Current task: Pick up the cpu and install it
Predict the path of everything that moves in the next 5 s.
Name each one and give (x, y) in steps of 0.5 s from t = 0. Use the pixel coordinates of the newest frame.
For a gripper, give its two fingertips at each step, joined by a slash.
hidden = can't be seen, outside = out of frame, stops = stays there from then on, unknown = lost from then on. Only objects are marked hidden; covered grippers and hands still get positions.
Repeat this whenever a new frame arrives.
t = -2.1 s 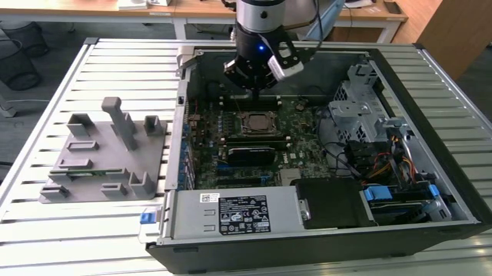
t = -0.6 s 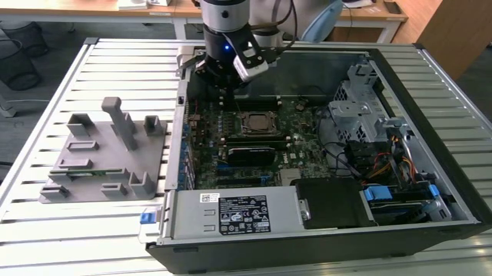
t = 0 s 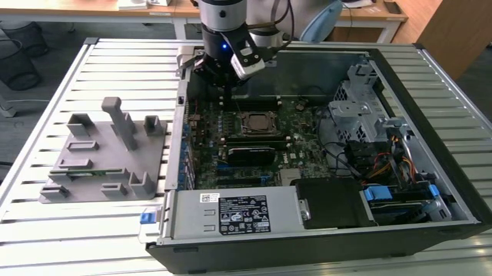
metal CPU socket lever: (238, 108) (238, 108) (238, 108) (238, 107) (245, 106) (254, 107) stops
gripper: (228, 100)/(228, 100) (228, 100)/(228, 100) (228, 98)/(228, 98) (231, 97)/(230, 97) (238, 97)/(238, 97) (245, 97)/(245, 97) (247, 95)/(246, 95) (248, 96)/(247, 96) (250, 98)/(249, 98) (251, 101)/(250, 101) (253, 103)/(252, 103)

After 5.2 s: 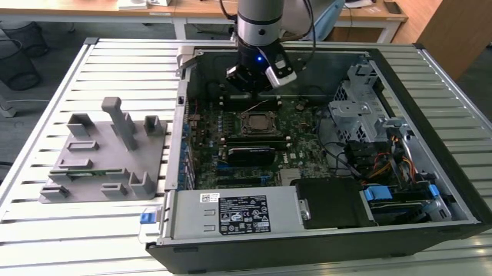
gripper: (253, 103)/(253, 103) (256, 104)/(255, 104) (257, 104)/(256, 104) (258, 104)/(257, 104) (260, 104)/(259, 104) (262, 106)/(261, 106) (262, 107)/(262, 107) (263, 109)/(262, 109) stops

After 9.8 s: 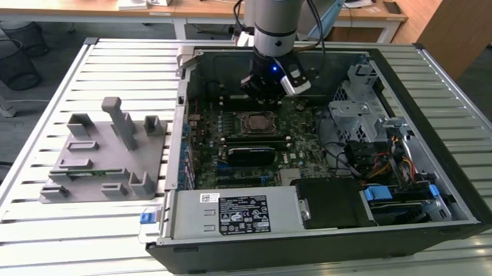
gripper: (265, 111)/(264, 111) (265, 112)/(264, 112) (265, 113)/(264, 113) (265, 114)/(265, 114) (265, 115)/(265, 115) (266, 116)/(265, 116) (266, 114)/(265, 114) (267, 109)/(266, 109) (268, 113)/(267, 113) (268, 117)/(268, 117) (269, 121)/(268, 121)

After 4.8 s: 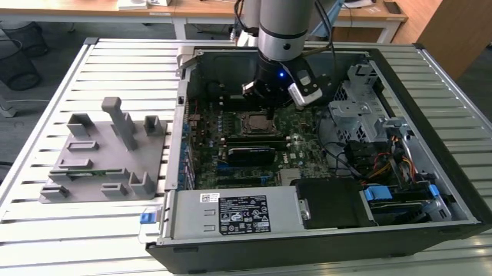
gripper: (269, 119)/(268, 119) (270, 123)/(269, 123) (268, 127)/(267, 127) (260, 128)/(260, 128) (259, 129)/(258, 129) (254, 130)/(254, 130) (251, 131)/(250, 131) stops

